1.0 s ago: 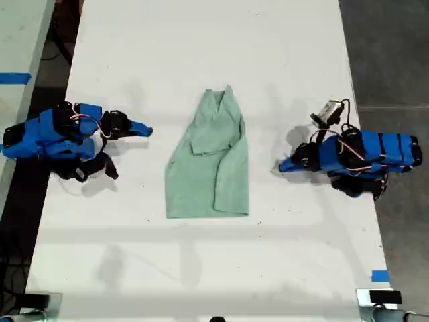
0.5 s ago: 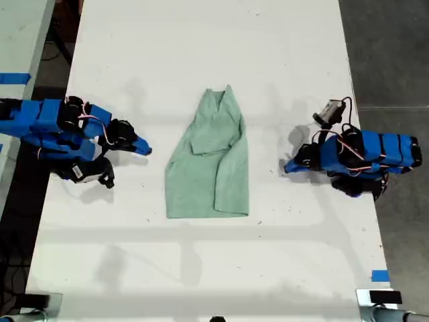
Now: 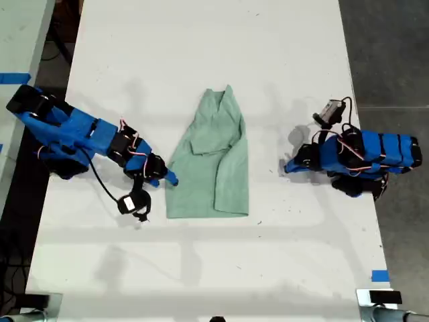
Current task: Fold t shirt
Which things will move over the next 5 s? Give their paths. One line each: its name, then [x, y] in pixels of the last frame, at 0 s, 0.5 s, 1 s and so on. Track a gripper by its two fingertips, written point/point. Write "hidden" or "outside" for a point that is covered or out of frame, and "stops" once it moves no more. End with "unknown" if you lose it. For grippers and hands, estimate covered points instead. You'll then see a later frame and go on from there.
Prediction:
green t-shirt: [212, 162] [212, 162] [214, 161] [217, 160] [219, 157] stops
robot's left gripper: [165, 186]/[176, 186] [168, 185]/[178, 183] [181, 180]/[181, 180] [207, 173]/[207, 173] [222, 171]/[227, 170] [207, 142]/[207, 142] [147, 128]/[147, 128] [151, 144]/[151, 144] stops

